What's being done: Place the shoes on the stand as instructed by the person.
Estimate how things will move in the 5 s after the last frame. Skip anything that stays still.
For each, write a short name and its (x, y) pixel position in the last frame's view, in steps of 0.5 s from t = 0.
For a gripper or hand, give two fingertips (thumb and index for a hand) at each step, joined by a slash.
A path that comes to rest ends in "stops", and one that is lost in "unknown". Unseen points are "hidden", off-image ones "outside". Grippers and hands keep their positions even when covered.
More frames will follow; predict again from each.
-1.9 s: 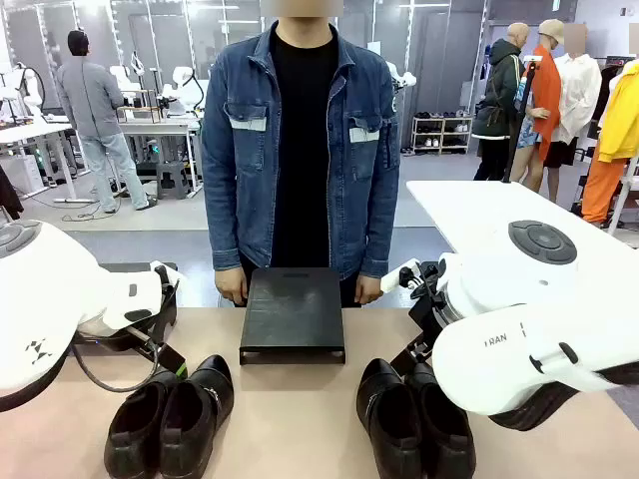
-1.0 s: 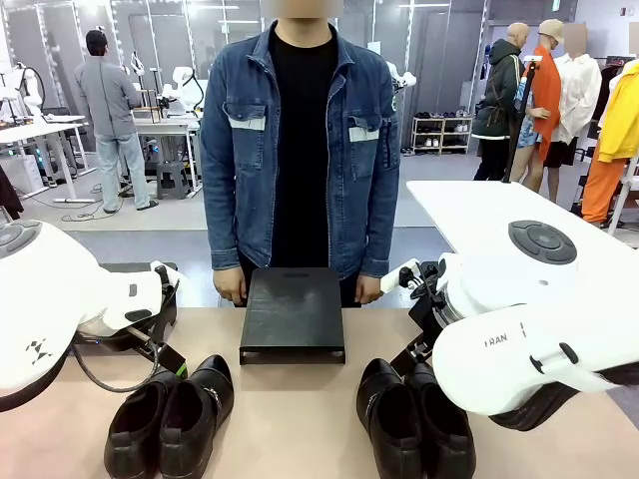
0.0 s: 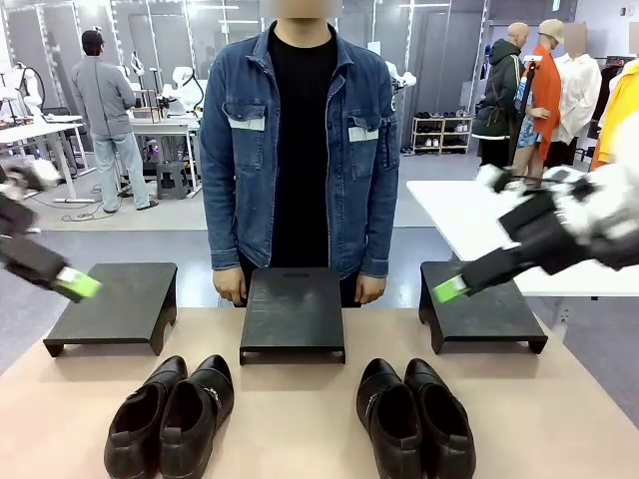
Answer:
hand on the left: (244, 296)/(238, 302) (245, 296)/(239, 302) (246, 296)/(241, 302) (248, 290)/(242, 296) (233, 234)/(225, 237) (218, 116)/(207, 113) (269, 241)/(267, 261) (268, 239)/(264, 260) (278, 235)/(272, 256) (289, 232)/(280, 252) (284, 231)/(275, 252)
hand on the right: (356, 299)/(362, 303) (356, 299)/(362, 303) (357, 299)/(363, 303) (363, 300)/(369, 304) (368, 300)/(374, 304) (355, 296)/(361, 299) (350, 290)/(355, 294) (353, 293)/(359, 296) (364, 297)/(371, 301) (375, 301)/(382, 305) (368, 302)/(374, 305)
robot's left gripper: (96, 294)/(88, 297) outside outside outside outside outside outside outside outside (77, 305)/(33, 317) (144, 338)/(88, 336)
robot's right gripper: (460, 294)/(436, 296) (572, 304)/(586, 283) outside outside stops

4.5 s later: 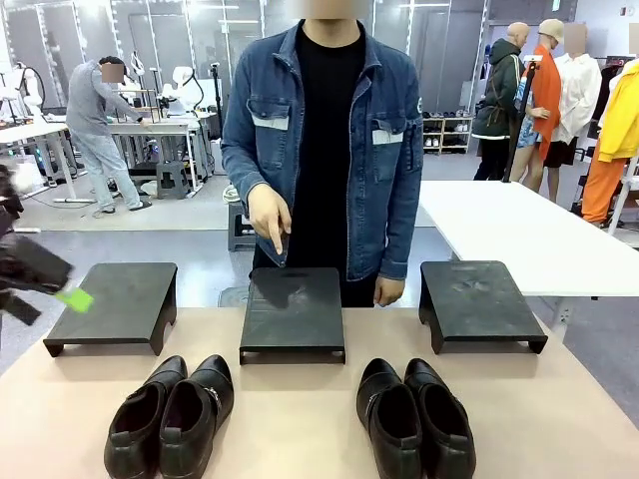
pair of black leather shoes: (170, 419) (170, 419) (170, 419) (170, 419) (170, 419) (170, 419) (169, 419) (172, 405) (185, 345) (185, 352) (189, 340)
hand on the left: (289, 232)/(280, 252) (284, 231)/(275, 252) (279, 230)/(270, 251) (270, 230)/(263, 251) stops
hand on the right: (375, 301)/(382, 305) (368, 302)/(374, 305) (360, 302)/(367, 305) (354, 302)/(360, 306) stops
robot's left gripper: (77, 305)/(33, 317) (144, 338)/(88, 336) (166, 381)/(108, 386) (183, 402)/(127, 408) (182, 425)/(147, 427) (179, 433)/(150, 435) (166, 433)/(161, 433) (169, 419)/(164, 419) (182, 357)/(177, 357) (182, 362)/(177, 362) (189, 349)/(184, 350)

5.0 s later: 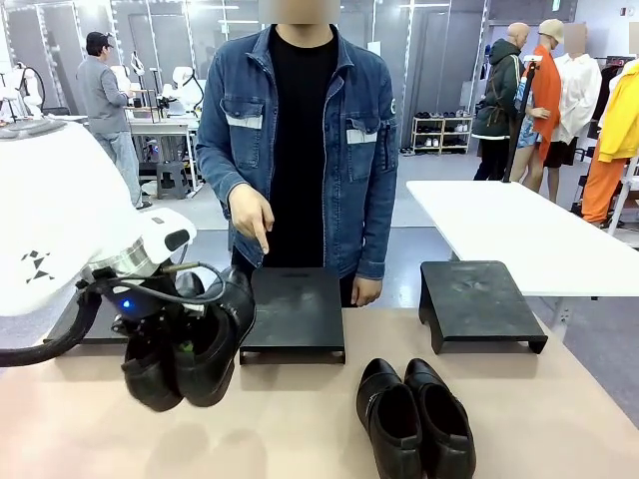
pair of black leather shoes: (189, 340) (221, 320) (253, 300) (281, 285) (290, 295) (292, 299) stops
hand on the left: (270, 230)/(267, 252) (269, 230)/(266, 253) (269, 231)/(265, 253) (269, 232)/(265, 253) (270, 227)/(266, 249) (272, 220)/(268, 241) (264, 245)/(259, 260) (255, 269)/(250, 279) (248, 289)/(242, 294) (247, 290)/(241, 294) (242, 287)/(236, 292)
hand on the right: (352, 302)/(358, 305) (351, 302)/(357, 305) (350, 301)/(356, 305) (349, 300)/(355, 304) (352, 296)/(358, 300) (359, 293)/(365, 296) (361, 294)/(368, 297) (364, 296)/(370, 299) (365, 298)/(371, 301) (360, 300)/(366, 304) (363, 302)/(369, 306)
robot's left gripper: (189, 349)/(184, 350) (238, 300)/(234, 300) (268, 290)/(264, 291) (283, 296)/(279, 296) (293, 303)/(289, 303) (304, 302)/(277, 302) (313, 296)/(274, 296) (312, 294)/(271, 295) (312, 295)/(270, 295) (312, 294)/(270, 294) (301, 266)/(256, 267)

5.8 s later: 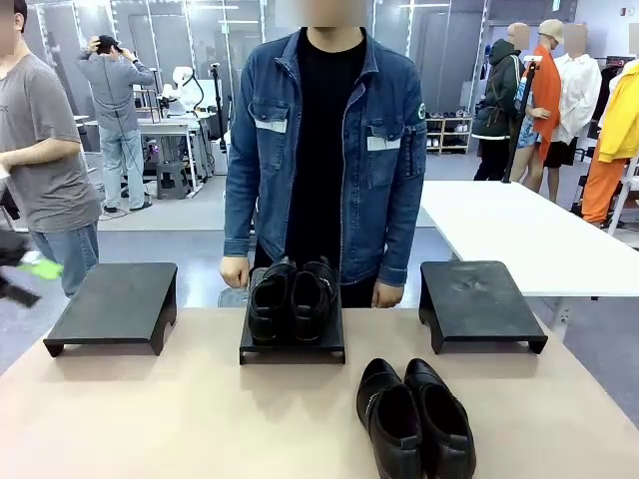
hand on the left: (244, 282)/(238, 287) (231, 279)/(224, 282) (204, 207)/(198, 218) (148, 118)/(131, 118) (169, 225)/(137, 247) (172, 229)/(138, 251) (174, 228)/(139, 249) (183, 224)/(148, 243) (186, 223)/(152, 243) (190, 222)/(156, 243) (192, 221)/(159, 243)
hand on the right: (373, 304)/(380, 307) (357, 304)/(363, 307) (339, 299)/(344, 302) (337, 293)/(342, 296) (337, 292)/(343, 295) (338, 296)/(343, 300) (341, 299)/(346, 302) (355, 299)/(361, 304) (365, 301)/(371, 305) (374, 302)/(381, 305) (376, 302)/(383, 305)
robot's left gripper: (62, 276)/(44, 298) outside outside outside outside outside outside outside (160, 290)/(135, 325) (329, 302)/(273, 323) (402, 363)/(338, 374)

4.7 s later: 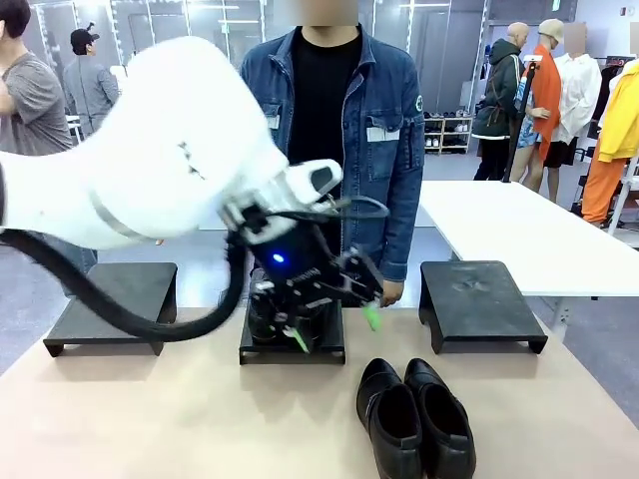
pair of black leather shoes: (416, 422) (416, 422) (416, 422) (416, 422) (416, 422) (416, 422) (383, 393) (342, 356) (224, 317) (68, 272) (54, 266)
robot's left gripper: (368, 321)/(307, 338) (418, 379)/(353, 387) (456, 392)/(395, 393) (457, 410)/(400, 407) (424, 423)/(407, 422) (418, 422)/(412, 422) (420, 428)/(416, 428) (389, 368)/(384, 368) (223, 306)/(218, 305) (71, 264)/(66, 264) (49, 260)/(44, 260)

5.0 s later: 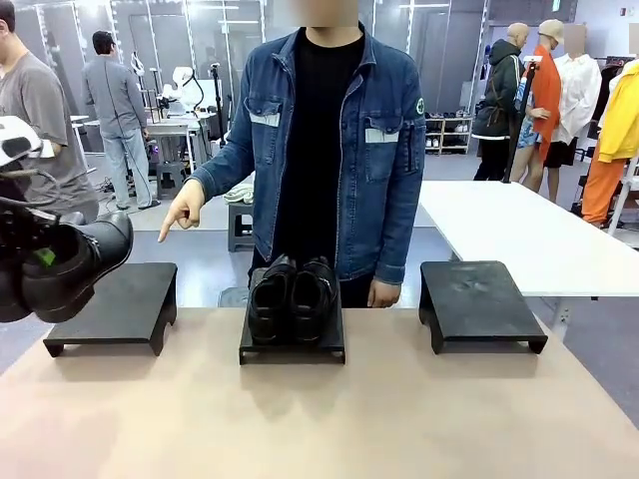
pair of black leather shoes: (54, 266) (87, 269) (95, 273) (104, 276) (108, 279) (108, 288) (107, 293) stops
hand on the left: (194, 220)/(160, 241) (191, 218)/(158, 238) (190, 214)/(157, 235) (190, 211)/(156, 231) (190, 210)/(155, 231) (190, 212)/(155, 234) (193, 213)/(161, 235) (215, 236)/(196, 251) (246, 278)/(240, 283) (254, 288)/(249, 294) (249, 293)/(244, 299)
robot's left gripper: (49, 260)/(44, 260) (84, 264)/(80, 264) (88, 269)/(84, 270) (102, 274)/(98, 275) (107, 279)/(103, 279) (113, 283)/(98, 283) (117, 280)/(92, 280) (123, 276)/(82, 276) stops

